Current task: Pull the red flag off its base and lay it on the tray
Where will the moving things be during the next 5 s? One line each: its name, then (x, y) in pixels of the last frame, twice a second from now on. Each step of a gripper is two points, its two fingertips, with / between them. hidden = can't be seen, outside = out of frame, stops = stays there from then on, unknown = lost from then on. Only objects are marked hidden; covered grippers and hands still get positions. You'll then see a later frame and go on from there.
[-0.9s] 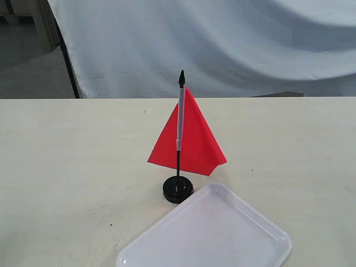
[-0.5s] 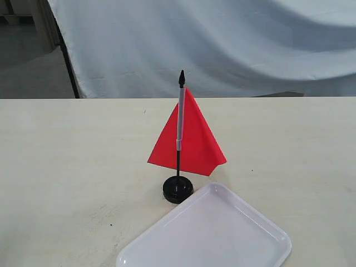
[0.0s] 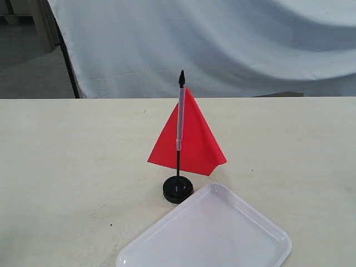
red flag on a pole: (186, 139) (186, 139) (186, 139) (175, 137) (176, 140) (181, 144) (184, 146) (185, 145) (174, 132) (217, 103) (214, 154)
robot's right gripper: outside outside (312, 53)/(313, 52) (203, 145)/(203, 145) (187, 161)/(214, 141) (188, 166)/(222, 131) (173, 154)/(208, 121) (165, 150)/(196, 125) (168, 138)/(175, 132) (192, 100)/(194, 99) (226, 188)/(225, 185)

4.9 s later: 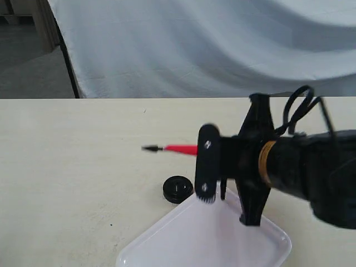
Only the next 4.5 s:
red flag on a pole: (214, 154) hidden (225, 235) stops
robot's right gripper: (225, 149)/(225, 146) (217, 240)/(215, 237) (226, 257)/(206, 220) (217, 238)/(203, 199) (236, 154)/(236, 154) outside outside outside outside outside

